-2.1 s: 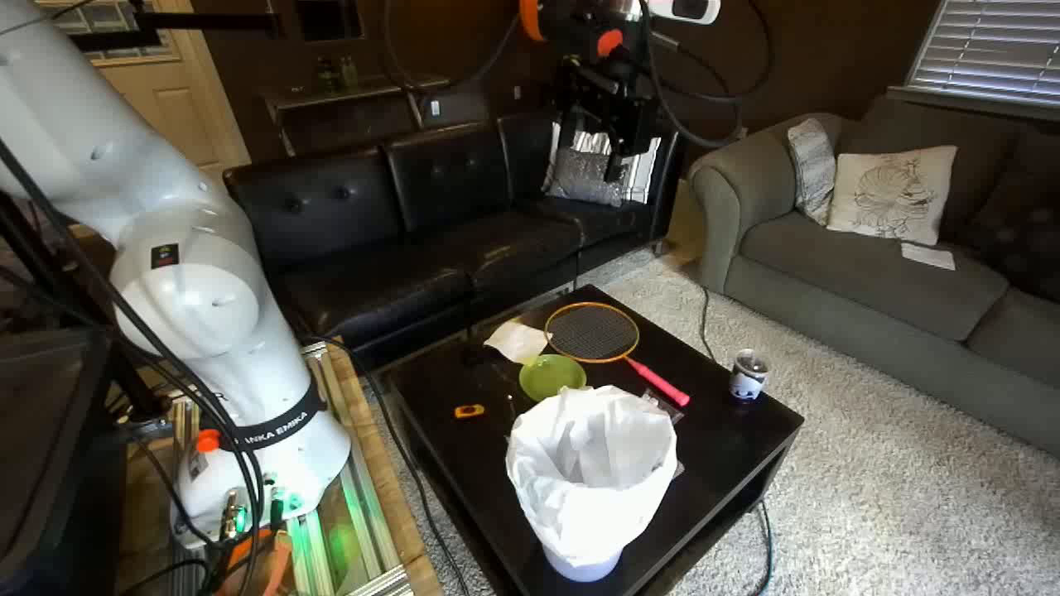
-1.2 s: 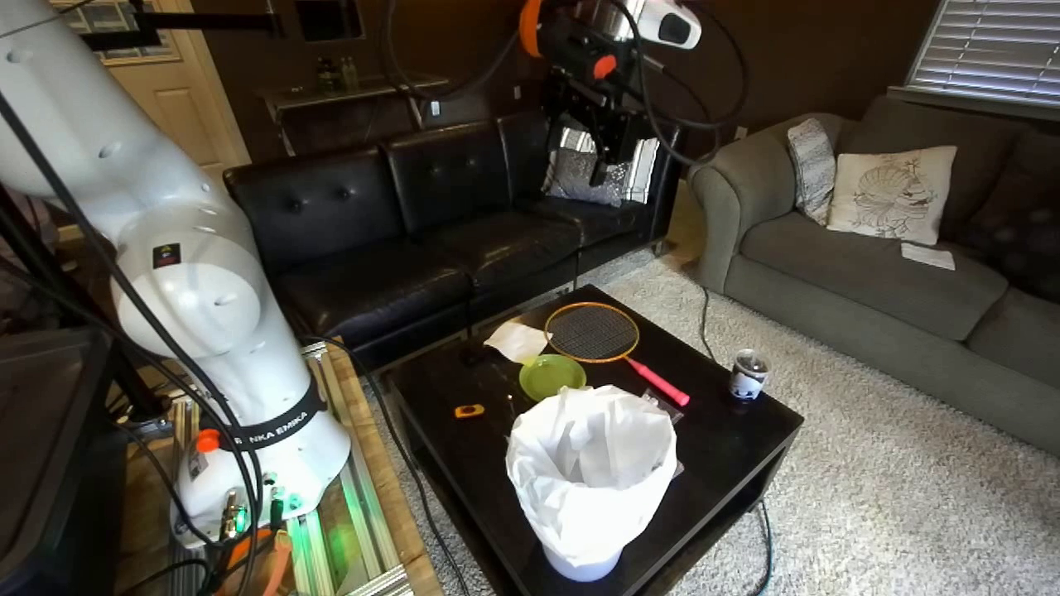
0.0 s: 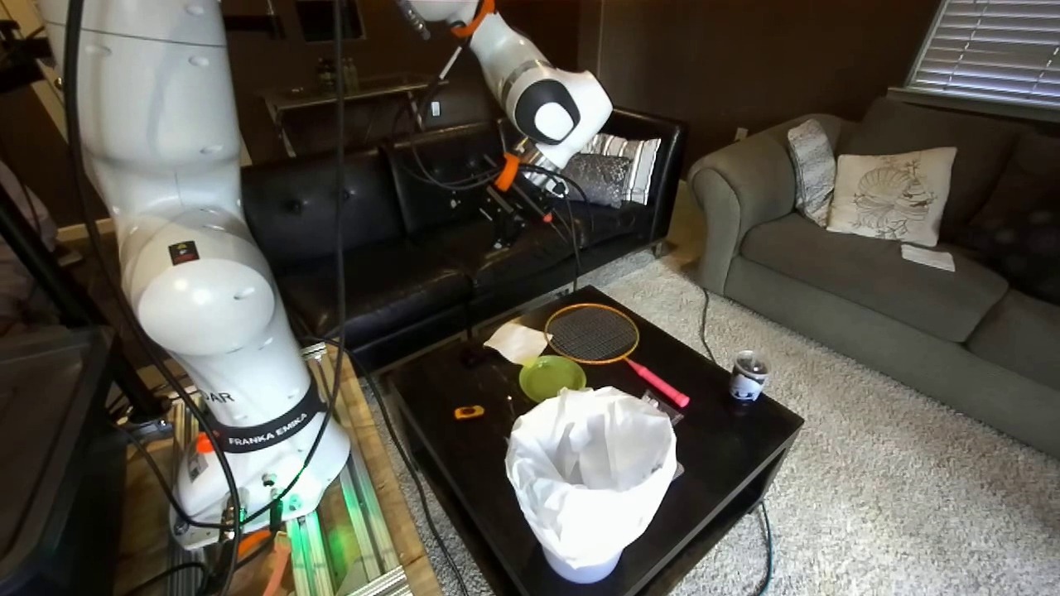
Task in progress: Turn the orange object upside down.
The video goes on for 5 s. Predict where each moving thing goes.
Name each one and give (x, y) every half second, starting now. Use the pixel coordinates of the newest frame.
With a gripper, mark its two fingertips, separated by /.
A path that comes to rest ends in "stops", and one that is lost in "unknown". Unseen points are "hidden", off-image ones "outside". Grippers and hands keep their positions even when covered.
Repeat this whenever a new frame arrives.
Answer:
gripper: (486, 252)/(453, 221) (487, 250)/(453, 220) (472, 265)/(440, 233) (437, 285)/(410, 254) (425, 315)/(401, 285) (431, 349)/(410, 321) (432, 349)/(411, 322) (440, 374)/(419, 347) (445, 385)/(427, 359) (450, 388)/(431, 368) (466, 398)/(445, 380)

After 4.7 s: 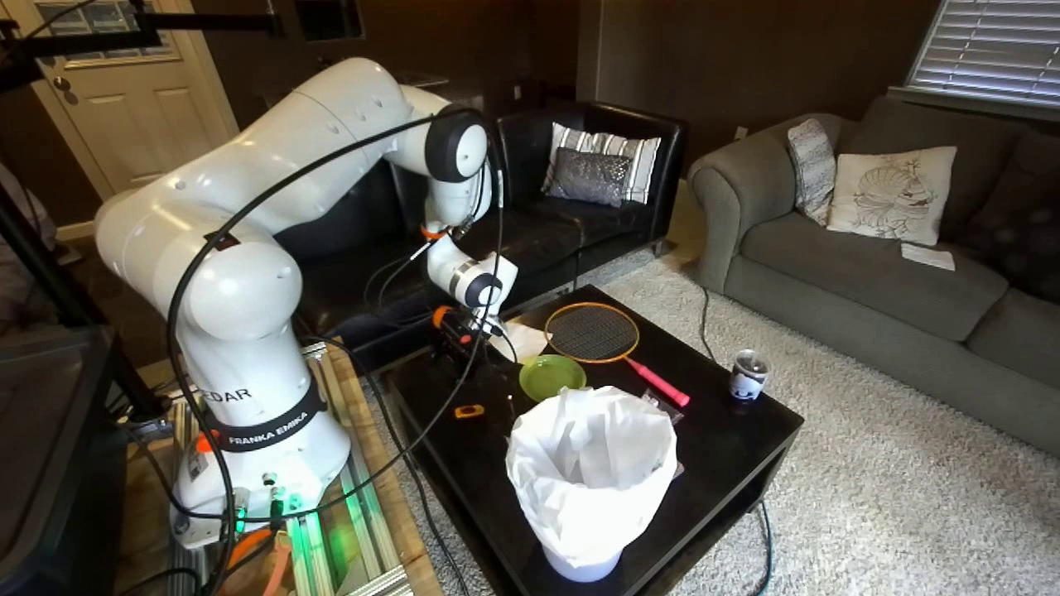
gripper: (455, 390)/(436, 370) (470, 399)/(448, 380) (470, 399)/(449, 381) (470, 408)/(448, 390) (474, 415)/(454, 395) (476, 420)/(456, 401) (471, 425)/(455, 407) (465, 424)/(456, 414) (461, 420)/(461, 419) (477, 418)/(467, 407) (488, 416)/(473, 400)

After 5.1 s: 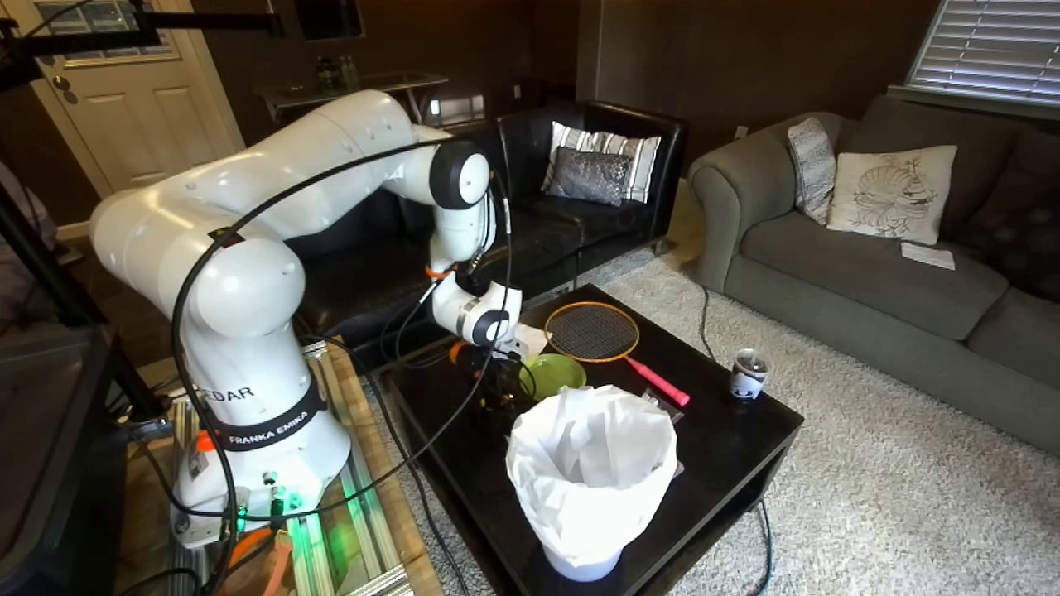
small orange and black device: (489, 402) (494, 402) (494, 402) (490, 400) (478, 393) (460, 397) (453, 402) (458, 399) (467, 400) (476, 400) (482, 402)
gripper: (488, 416)/(474, 401) (500, 415)/(484, 398) (498, 414)/(486, 400) (493, 408)/(487, 401) (481, 397)/(474, 389) (459, 405)/(453, 394) (451, 413)/(446, 402) (458, 409)/(452, 400) (470, 409)/(461, 403) (480, 410)/(469, 407) (490, 410)/(478, 409)

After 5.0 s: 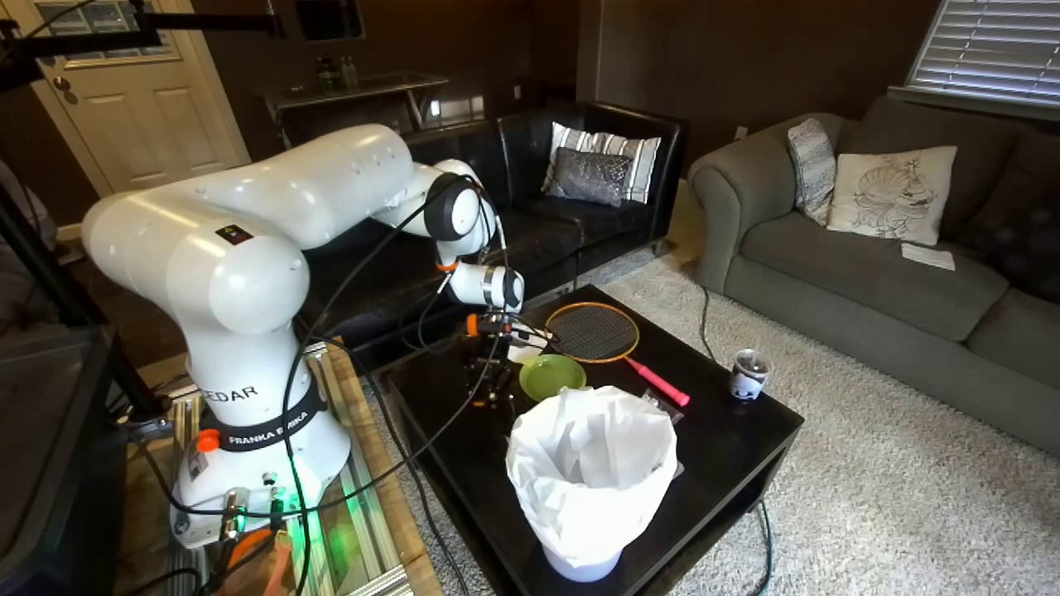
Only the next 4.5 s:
small orange and black device: (482, 402) (481, 423) (481, 443) stops
gripper: (490, 410)/(478, 409) (490, 408)/(475, 407) (491, 408)/(473, 406) (500, 405)/(469, 402) (511, 411)/(484, 401) (512, 420)/(491, 404) (500, 415)/(478, 401) (501, 409)/(480, 397) (493, 411)/(474, 398) (487, 410)/(470, 395)

